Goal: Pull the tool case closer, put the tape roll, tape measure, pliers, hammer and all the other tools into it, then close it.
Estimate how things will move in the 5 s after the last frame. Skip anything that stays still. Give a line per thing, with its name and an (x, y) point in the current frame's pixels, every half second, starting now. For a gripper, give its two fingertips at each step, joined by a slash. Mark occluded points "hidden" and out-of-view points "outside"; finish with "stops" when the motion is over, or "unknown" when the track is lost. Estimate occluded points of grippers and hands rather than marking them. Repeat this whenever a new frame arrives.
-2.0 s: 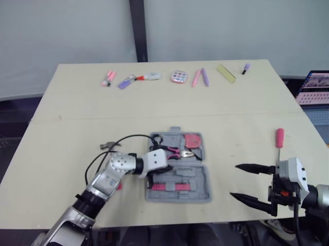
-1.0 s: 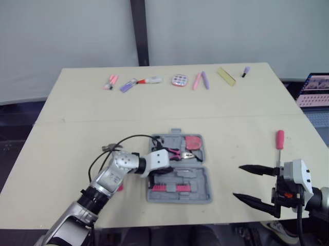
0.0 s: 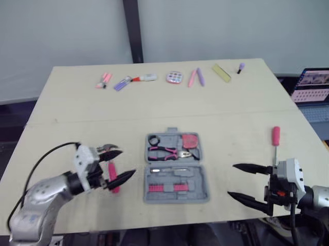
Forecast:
pink-handled hammer: (112, 166) (112, 166) (112, 166) (112, 166) (112, 166) (112, 166) (113, 166) (115, 164) (114, 164) (126, 161) (144, 162)
left gripper: (123, 152)/(136, 170) (114, 156)/(129, 170) (104, 160)/(123, 170) (95, 163)/(116, 171) (92, 150)/(115, 149) (94, 152)/(116, 152) (98, 153)/(118, 152) (104, 151)/(120, 150) (110, 154)/(116, 154) (136, 151)/(138, 153) (161, 155)/(162, 157)
right gripper: (232, 166)/(227, 192) (230, 165)/(226, 193) (228, 165)/(225, 194) (226, 164)/(225, 195) (226, 162)/(224, 191) (228, 160)/(226, 189) (230, 158)/(226, 187) (231, 158)/(227, 186) (231, 155)/(226, 184) stops

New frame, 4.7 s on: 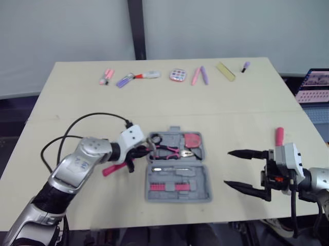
pink-handled hammer: (132, 159) (152, 165) (172, 170) (179, 174) stops
left gripper: (149, 149)/(150, 151) (170, 159)/(170, 161) (191, 169)/(191, 171) (197, 174)/(197, 176) (197, 176)/(197, 178) (196, 177)/(196, 180) (197, 177)/(197, 181) (198, 174)/(198, 182) (217, 139)/(217, 141) (180, 161)/(180, 164) (180, 172)/(180, 174)
right gripper: (227, 153)/(224, 181) (229, 157)/(226, 186) (231, 161)/(229, 190) (232, 163)/(230, 192) (233, 164)/(231, 193) (235, 165)/(232, 194) (236, 165)/(233, 193) (235, 163)/(232, 192) (235, 161)/(231, 190) (235, 160)/(231, 188) (236, 159)/(232, 187)

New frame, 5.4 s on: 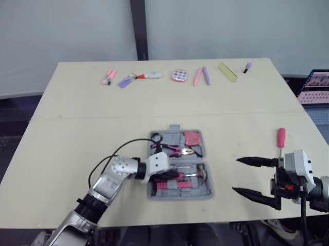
left gripper: (179, 174)/(179, 176) (179, 175)/(179, 177) (180, 176)/(180, 178) (181, 177)/(181, 179) (179, 179)/(179, 181) (161, 177)/(164, 186) (121, 175)/(134, 201) (120, 174)/(131, 201) (135, 163)/(142, 193) (140, 161)/(146, 191) (139, 164)/(145, 193)
right gripper: (236, 160)/(232, 188) (236, 162)/(232, 190) (238, 162)/(234, 191) (239, 163)/(235, 191) (238, 162)/(235, 190) (235, 162)/(231, 190) (227, 166)/(222, 193) (234, 161)/(226, 185) (265, 149)/(248, 161) (291, 144)/(269, 145) (287, 142)/(265, 142)

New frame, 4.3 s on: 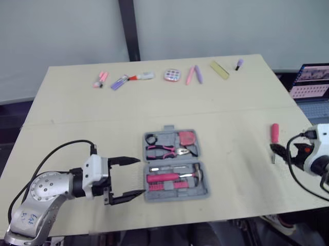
pink-handled screwdriver: (278, 145) (276, 143) (274, 142) (272, 140) (271, 140) (260, 139) (235, 138) (191, 165) (174, 183) (174, 187) (173, 190)
left gripper: (141, 160)/(146, 190) (140, 163)/(145, 192) (138, 165)/(145, 194) (137, 167)/(144, 196) (137, 165)/(144, 195) (133, 166)/(140, 194) (122, 169)/(129, 196) (112, 176)/(116, 205) (109, 182)/(113, 213) (110, 182)/(114, 212) (112, 181)/(116, 211)
right gripper: (293, 145)/(270, 146) (288, 143)/(266, 143) (284, 141)/(262, 141) (279, 139)/(258, 138) (274, 138)/(263, 138) (260, 137)/(256, 139) (233, 136)/(231, 139) (193, 164)/(192, 167) (181, 181)/(181, 185) (180, 184)/(180, 188) (179, 187)/(179, 191)

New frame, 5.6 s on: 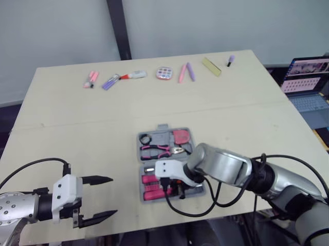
left gripper: (114, 180)/(118, 210) (114, 181)/(118, 212) (113, 179)/(117, 210) (112, 180)/(117, 211) (112, 180)/(116, 211) (112, 180)/(116, 212) (110, 181)/(115, 211) (108, 180)/(114, 210) (109, 173)/(117, 200) (104, 175)/(115, 198) (111, 172)/(121, 189)
right gripper: (177, 190)/(177, 194) (176, 190)/(176, 194) (172, 186)/(171, 195) (168, 186)/(167, 194) (165, 187)/(164, 192) (161, 188)/(161, 190) (161, 188)/(161, 190) (162, 188)/(162, 190) (166, 164)/(166, 166) (206, 170)/(200, 184) (217, 169)/(210, 184)

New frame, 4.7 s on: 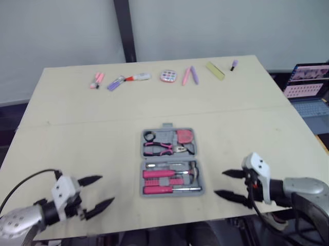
grey tool case: (168, 162) (169, 162) (170, 162) (171, 163) (172, 171) (172, 178) (172, 185) stops
pink-handled hammer: (169, 173) (170, 173) (170, 173) (171, 174) (172, 183) (173, 191) (173, 198) stops
pink-handled screwdriver: (170, 190) (170, 190) (171, 190) (172, 191) (173, 201) (174, 210) (174, 218) stops
left gripper: (102, 176)/(115, 197) (118, 170)/(126, 184) (133, 163)/(137, 171) (145, 160)/(145, 161) (145, 168)/(145, 169) (145, 175)/(145, 177) (144, 182)/(145, 183) (143, 182)/(143, 184) (135, 184)/(135, 187) (155, 209)/(155, 211) (156, 207)/(156, 209)
right gripper: (222, 173)/(214, 192) (213, 166)/(208, 179) (204, 160)/(202, 166) (197, 156)/(197, 158) (197, 164)/(197, 166) (197, 172)/(197, 173) (197, 178)/(197, 179) (197, 176)/(197, 178) (204, 153)/(204, 155) (193, 145)/(193, 146) (189, 147)/(189, 148)

